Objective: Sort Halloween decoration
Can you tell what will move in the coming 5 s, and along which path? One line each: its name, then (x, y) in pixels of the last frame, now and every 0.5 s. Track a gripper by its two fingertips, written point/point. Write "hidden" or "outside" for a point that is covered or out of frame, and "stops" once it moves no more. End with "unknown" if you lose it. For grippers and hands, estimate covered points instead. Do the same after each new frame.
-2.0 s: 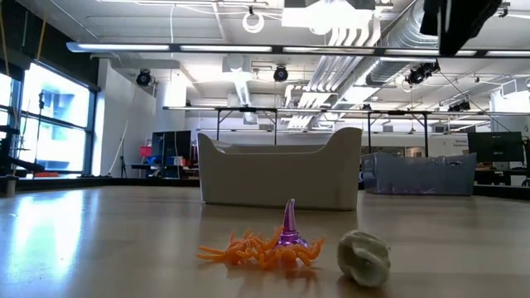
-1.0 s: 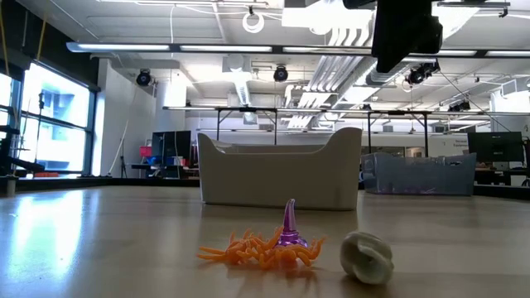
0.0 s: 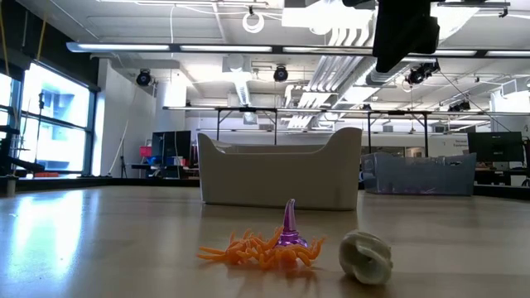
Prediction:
orange toy spider: (238, 250) (238, 250) (238, 250) (238, 250) (238, 250) (238, 250) (239, 251) (241, 254) (244, 256) (250, 259) (224, 200)
orange toy spider: (287, 252) (287, 252) (287, 252) (287, 252) (287, 252) (287, 252) (289, 254) (294, 256) (299, 259) (306, 260) (308, 261)
robot's left gripper: outside outside (214, 13)/(211, 9) (239, 110)/(238, 93) (236, 119)/(233, 69) (224, 146)/(208, 106) (225, 182)/(209, 141) (234, 235)/(224, 210) (261, 253)/(259, 230) (247, 279)/(247, 278) (232, 263)/(232, 262)
robot's right gripper: (380, 61)/(383, 73) (379, 61)/(383, 73) (379, 61)/(383, 73) (394, 69)/(395, 79) (432, 83)/(430, 91) (438, 81)/(436, 89) (433, 78)/(432, 88) (425, 76)/(423, 86) stops

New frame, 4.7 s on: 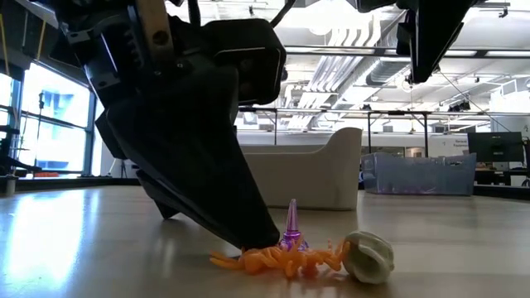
orange toy spider: (253, 260) (204, 160) (176, 99) hidden hidden hidden hidden hidden hidden hidden hidden
robot's left gripper: (246, 280)/(246, 280) (220, 213)/(220, 213) (183, 22)/(183, 22) outside outside outside outside outside outside outside outside
robot's right gripper: (425, 72)/(422, 83) (425, 72)/(422, 83) (425, 72)/(421, 83) (418, 71)/(414, 82) (399, 65)/(397, 77) (381, 61)/(381, 73) (377, 58)/(378, 70) (376, 58)/(377, 70) (376, 58)/(377, 70) (375, 58)/(377, 70) (387, 48)/(390, 63)

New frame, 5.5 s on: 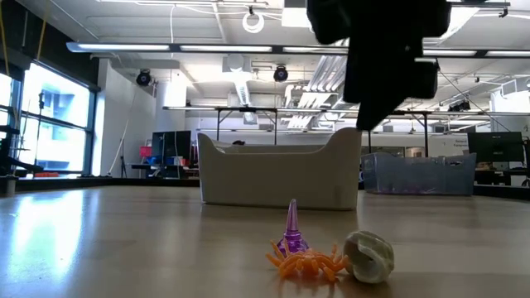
purple witch hat: (292, 231) (292, 231) (292, 231) (292, 228) (279, 228) (261, 233) (258, 232) (258, 232) (248, 233) (239, 235) (251, 216)
robot's right gripper: (358, 97)/(368, 119) (310, 155)/(332, 194) (307, 175)/(324, 212) (301, 168)/(314, 206) (282, 211)/(299, 244) (282, 224)/(292, 239) (224, 174)/(245, 208) (244, 194)/(265, 225) (248, 256)/(266, 275) (254, 266)/(255, 267) (254, 260)/(255, 260)

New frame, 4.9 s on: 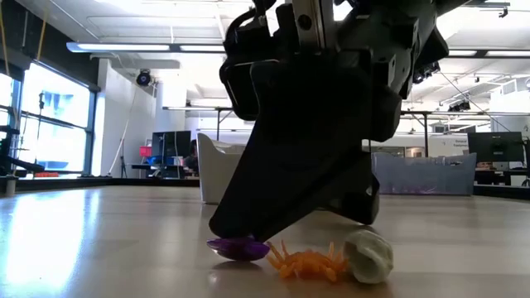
orange toy spider: (307, 262) (317, 261) (326, 259) stops
purple witch hat: (239, 238) (297, 131) (354, 25) (387, 65) (402, 95) (396, 132) (396, 161) (404, 170) hidden hidden hidden
off-white toy skull: (369, 257) (375, 257) (381, 257) stops
robot's left gripper: outside outside outside outside outside (167, 27)/(167, 25) (174, 38)/(175, 36) (181, 42)/(182, 40) (186, 40)/(187, 38) (180, 39)/(180, 37) (126, 8)/(123, 4)
robot's right gripper: (253, 265)/(253, 265) (316, 162)/(316, 162) (347, 33)/(347, 33) (373, 64)/(373, 64) (401, 91)/(401, 91) (388, 135)/(389, 135) (397, 168)/(398, 168) (400, 177)/(401, 177) (401, 170)/(407, 171) (407, 106)/(415, 112) outside

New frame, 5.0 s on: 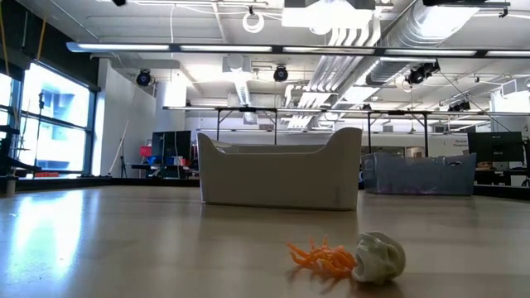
orange toy spider: (326, 259) (326, 259) (326, 259) (326, 257) (327, 254) (327, 251) (328, 247) (336, 249) (359, 264) (369, 267) (369, 263)
off-white toy skull: (379, 257) (380, 257) (381, 257) (382, 259) (384, 261) (386, 264) (374, 260) (370, 261) (388, 212) (377, 89) hidden
robot's left gripper: (126, 8)/(123, 4) outside outside outside outside outside outside outside outside outside outside
robot's right gripper: outside outside/(451, 38) (452, 95)/(457, 137) (419, 90)/(382, 124) (435, 183)/(380, 205) (403, 265)/(355, 269) (403, 279)/(360, 277) (392, 281)/(378, 281) (422, 260)/(410, 263) (376, 85)/(369, 97) (323, 45)/(320, 56)

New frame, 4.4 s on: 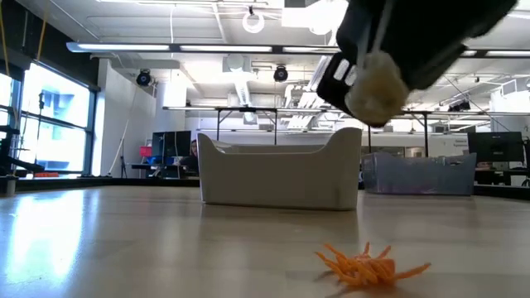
orange toy spider: (369, 267) (369, 264) (369, 260) (369, 256) (369, 256) (369, 256) (369, 256) (393, 275) (387, 277) stops
robot's right gripper: (392, 111)/(383, 122) (307, 38)/(305, 48) (352, 112)/(346, 132) (401, 186)/(376, 218) (391, 232)/(366, 254) (379, 226)/(355, 251) (363, 232)/(354, 251) (451, 233)/(414, 262) (442, 252)/(434, 259) (424, 250)/(424, 250) (403, 131)/(403, 131)

